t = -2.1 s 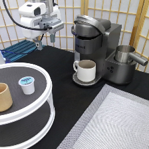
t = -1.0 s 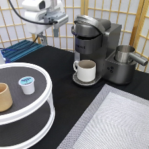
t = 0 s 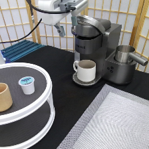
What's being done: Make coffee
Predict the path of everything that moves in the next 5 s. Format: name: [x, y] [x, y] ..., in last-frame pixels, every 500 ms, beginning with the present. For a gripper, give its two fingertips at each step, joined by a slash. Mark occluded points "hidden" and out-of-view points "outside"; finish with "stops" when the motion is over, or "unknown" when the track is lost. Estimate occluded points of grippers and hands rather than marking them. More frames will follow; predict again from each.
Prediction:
coffee machine lid with silver handle: [91, 26] [91, 25] [91, 22] [92, 20] [93, 17] stops

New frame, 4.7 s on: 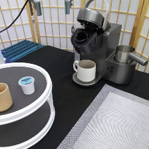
gripper: outside outside outside outside outside outside [12, 3]/[11, 9] [15, 11]/[15, 16] [18, 12]/[18, 18] [15, 7]/[14, 13] [18, 11]/[17, 16]

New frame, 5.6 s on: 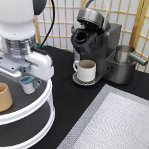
white coffee pod with blue lid: [28, 85] [28, 85] [35, 73] [46, 57] [55, 44] [62, 32] [70, 24] [78, 22] [78, 26] [79, 30] [79, 35]
gripper: [22, 11]/[21, 16] [21, 14]/[21, 16] [15, 9]/[15, 9] outside outside outside outside outside outside outside outside

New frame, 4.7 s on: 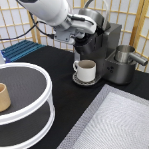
white coffee pod with blue lid: [78, 34] [78, 35] [79, 36] [81, 35] [81, 35] [81, 36] [81, 36] [81, 36] [81, 36] [83, 36] [86, 37]
coffee machine lid with silver handle: [93, 17] [93, 17] [93, 17] [93, 17] [93, 17] [93, 17] [93, 17] [93, 17] [93, 17] [92, 19] [91, 23]

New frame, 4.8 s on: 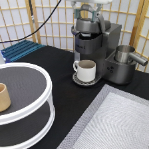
coffee machine lid with silver handle: [92, 22] [91, 24] [91, 24] [91, 24] [91, 25] [91, 27] [91, 28] stops
gripper: outside outside outside outside outside outside [88, 5]/[88, 10] outside/[89, 5] outside outside outside

